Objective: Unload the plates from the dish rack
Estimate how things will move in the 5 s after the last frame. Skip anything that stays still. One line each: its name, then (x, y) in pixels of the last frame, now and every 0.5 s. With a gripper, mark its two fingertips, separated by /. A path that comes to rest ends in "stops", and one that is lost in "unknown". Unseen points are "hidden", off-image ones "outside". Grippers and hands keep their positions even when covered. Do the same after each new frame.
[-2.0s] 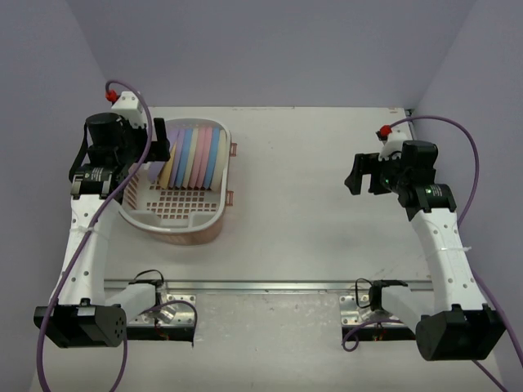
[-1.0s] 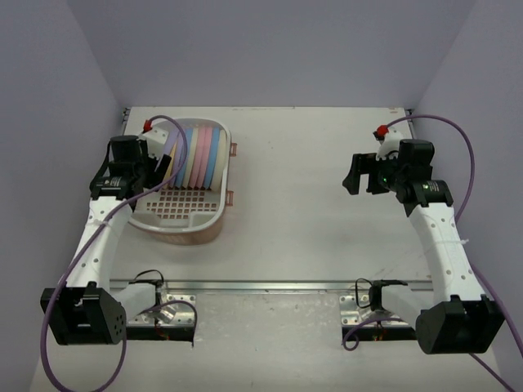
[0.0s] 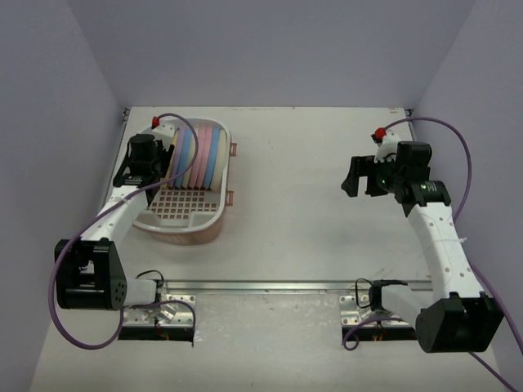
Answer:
purple plate: (162, 155) (162, 155) (162, 150) (155, 124) (178, 135) (213, 159) (248, 184) (260, 183) (291, 165) (333, 143) (331, 144)
robot's left gripper: (140, 155)/(154, 160) (149, 152)/(158, 155) (147, 154)/(150, 155) (138, 125)/(140, 126) (168, 113)/(171, 114) (227, 176)/(228, 177) (235, 183)/(236, 184) (233, 180)/(238, 186) (182, 121)/(211, 130) (147, 124)/(181, 124) (145, 141)/(178, 139)
robot's right gripper: (343, 185)/(369, 183) (342, 186)/(369, 184) (342, 187)/(368, 184) (341, 187)/(367, 184) (330, 176)/(351, 171) (318, 159)/(328, 151) (290, 180)/(298, 168) (286, 176)/(286, 176) (327, 153)/(327, 153) (354, 153)/(354, 153) (346, 148)/(355, 154)

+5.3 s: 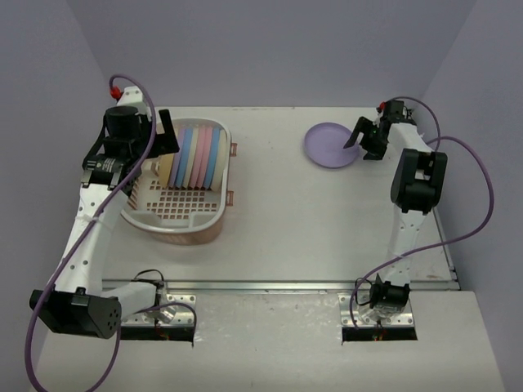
yellow plate: (168, 158) (168, 158) (168, 158) (168, 158) hidden (168, 156) (165, 154) (164, 148) (172, 127) (183, 104) (227, 145)
robot's left gripper: (138, 140)/(171, 138) (130, 146)/(162, 146) (141, 177)/(166, 182) (148, 173)/(169, 179) (147, 162)/(163, 165) (153, 156)/(165, 158) (164, 152)/(167, 153) (162, 138)/(163, 139) (155, 115)/(155, 115) (140, 86)/(140, 86) (201, 127)/(201, 127)
robot's right gripper: (346, 147)/(363, 157) (361, 125)/(383, 133) (357, 157)/(383, 162) (354, 161)/(378, 167) (352, 162)/(376, 168) (352, 162)/(376, 168) (352, 162)/(375, 168) (350, 162)/(373, 168) (346, 161)/(367, 167) (338, 155)/(355, 158) (305, 163)/(317, 156)

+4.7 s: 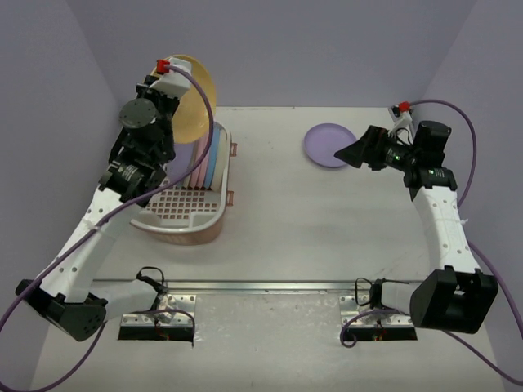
yellow plate: (185, 99) (232, 153) (248, 177) (291, 147) (333, 132) (330, 141) stops
robot's left gripper: (148, 84)/(148, 84) (209, 136)/(209, 136) (226, 149)/(226, 149) (191, 127)/(222, 140) (163, 120)/(197, 124) (163, 132)/(197, 135) (148, 137)/(180, 139) (162, 152)/(185, 158) (171, 153)/(186, 158) (166, 144)/(176, 147) (164, 149)/(167, 150)
robot's right gripper: (336, 154)/(351, 155) (303, 162)/(313, 156) (274, 168)/(278, 166) (300, 154)/(300, 154) (363, 136)/(363, 136) (351, 141)/(359, 146) (349, 136)/(370, 147) (353, 152)/(376, 160) (350, 155)/(373, 163) stops

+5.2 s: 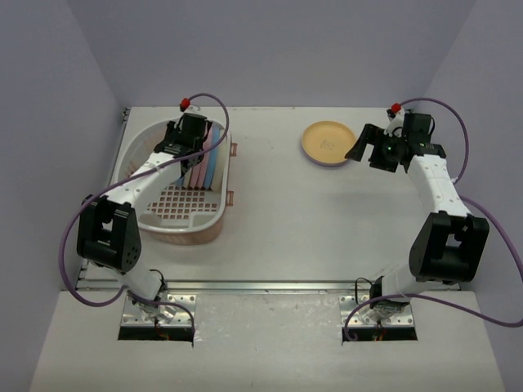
purple plate: hidden (158, 100) (229, 150) (251, 179) (281, 164) (313, 140) (328, 133) (328, 140) stops
robot's left gripper: (162, 147)/(164, 148) (145, 96)/(148, 96) (206, 134)/(208, 136) (234, 177)/(235, 179) (220, 164)/(240, 174) (154, 115)/(190, 117) (153, 141)/(187, 142) (147, 150)/(180, 152) (156, 173)/(178, 179) (162, 173)/(183, 180) (155, 155)/(176, 159)
robot's right gripper: (347, 156)/(369, 164) (341, 152)/(360, 160) (314, 146)/(330, 138) (275, 163)/(287, 154) (285, 163)/(286, 162) (353, 140)/(354, 140) (347, 133)/(349, 134) (342, 127)/(362, 138) (351, 134)/(375, 143) (349, 145)/(372, 152) (346, 148)/(368, 154)

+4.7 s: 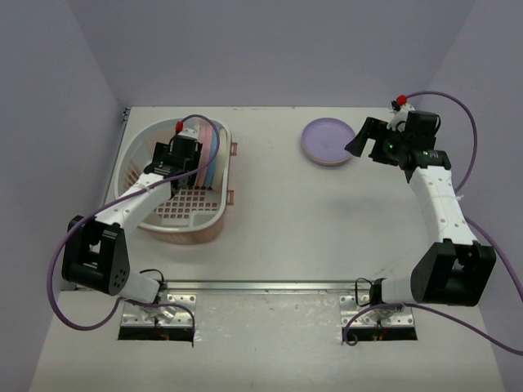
blue plate: (183, 157) (182, 155) (180, 151) (177, 138) (199, 145) (238, 167) (256, 182) (288, 157) (325, 129) (333, 130) (331, 139)
robot's left gripper: (158, 169)/(179, 174) (156, 152)/(173, 154) (168, 148)/(172, 149) (169, 140)/(170, 141) (144, 93)/(144, 93) (209, 135)/(209, 135) (231, 158)/(231, 158) (206, 143)/(233, 158) (178, 133)/(210, 140) (177, 143)/(208, 149) (162, 149)/(195, 152)
robot's right gripper: (347, 147)/(371, 154) (345, 148)/(368, 155) (344, 149)/(367, 155) (343, 149)/(365, 155) (336, 144)/(355, 148) (302, 150)/(317, 144) (275, 163)/(283, 157) (302, 151)/(302, 151) (359, 126)/(359, 126) (350, 131)/(355, 134) (348, 126)/(367, 136)

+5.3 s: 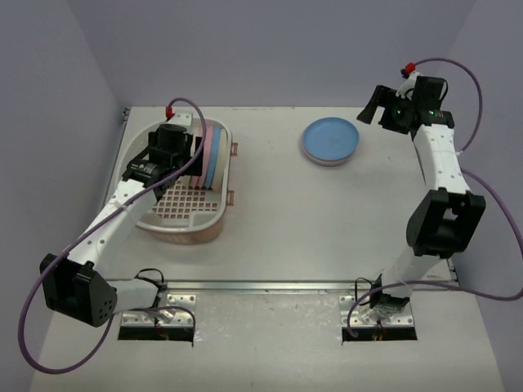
cream plate: (190, 157) hidden (190, 157) (191, 155) (189, 144) (188, 106) (236, 123) (265, 160) (296, 141) (336, 129) (331, 136)
robot's left gripper: (165, 158)/(192, 163) (171, 163)/(194, 168) (166, 157)/(184, 160) (183, 154)/(184, 154) (180, 141)/(181, 141) (162, 87)/(162, 87) (211, 123)/(211, 123) (230, 145)/(230, 146) (171, 124)/(204, 127) (155, 129)/(189, 128) (157, 144)/(189, 144)
robot's right gripper: (359, 117)/(382, 124) (354, 132)/(377, 139) (349, 143)/(371, 150) (344, 147)/(363, 154) (341, 147)/(359, 153) (336, 145)/(353, 149) (297, 148)/(313, 140) (281, 150)/(283, 149) (335, 134)/(336, 134) (357, 130)/(357, 131) (344, 139)/(354, 145)

